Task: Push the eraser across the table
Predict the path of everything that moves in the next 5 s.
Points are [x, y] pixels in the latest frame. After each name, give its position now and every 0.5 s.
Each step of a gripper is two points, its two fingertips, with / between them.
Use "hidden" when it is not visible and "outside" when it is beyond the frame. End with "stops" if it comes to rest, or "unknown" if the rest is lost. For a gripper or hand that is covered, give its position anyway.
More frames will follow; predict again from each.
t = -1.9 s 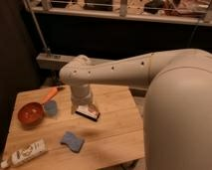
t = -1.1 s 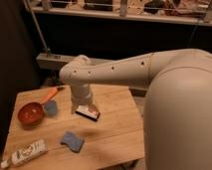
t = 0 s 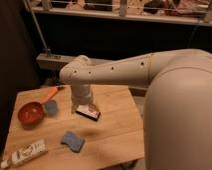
robot's right gripper: [72, 112]/[96, 109] [72, 112]/[96, 109] [66, 113]/[89, 107] [67, 114]/[88, 112] [72, 112]/[92, 114] [69, 116]/[89, 119] [69, 116]/[89, 121] [71, 117]/[90, 120] [74, 115]/[92, 119] [75, 114]/[94, 118] [76, 111]/[94, 114]

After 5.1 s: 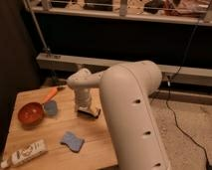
white and black eraser: [89, 111] [88, 110] [88, 110] [88, 110] [88, 110] [89, 110] [89, 108] [90, 105] [91, 102] [92, 100] [93, 98]
robot's right gripper: [76, 111]/[94, 114] [71, 113]/[90, 116] [69, 115]/[88, 118] [70, 116]/[89, 120] [71, 115]/[90, 119] [75, 113]/[93, 117] [75, 111]/[93, 114] [77, 108]/[95, 112] [79, 106]/[96, 109] [81, 103]/[98, 105] [81, 101]/[98, 103]

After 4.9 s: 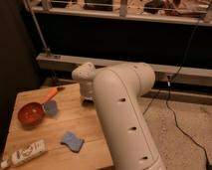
white and black eraser: [93, 98] [94, 96] [94, 94] [95, 93] [95, 91] [96, 89] [97, 88] [99, 85] [100, 83] [101, 83] hidden
robot's right gripper: [81, 101]/[98, 103] [81, 100]/[98, 102] [82, 97]/[99, 99] [82, 98]/[99, 99] [82, 96]/[99, 97] [83, 94]/[100, 95] [84, 93]/[100, 95] [86, 92]/[102, 93] [94, 80]/[109, 80] [98, 69]/[113, 69] [91, 72]/[107, 75]

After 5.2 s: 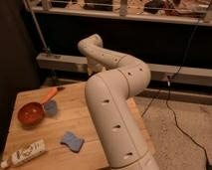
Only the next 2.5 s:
robot's right gripper: [89, 75]/[105, 79] [84, 84]/[100, 88] [83, 86]/[99, 91] [86, 86]/[101, 91] [88, 86]/[103, 91] [89, 85]/[104, 90]

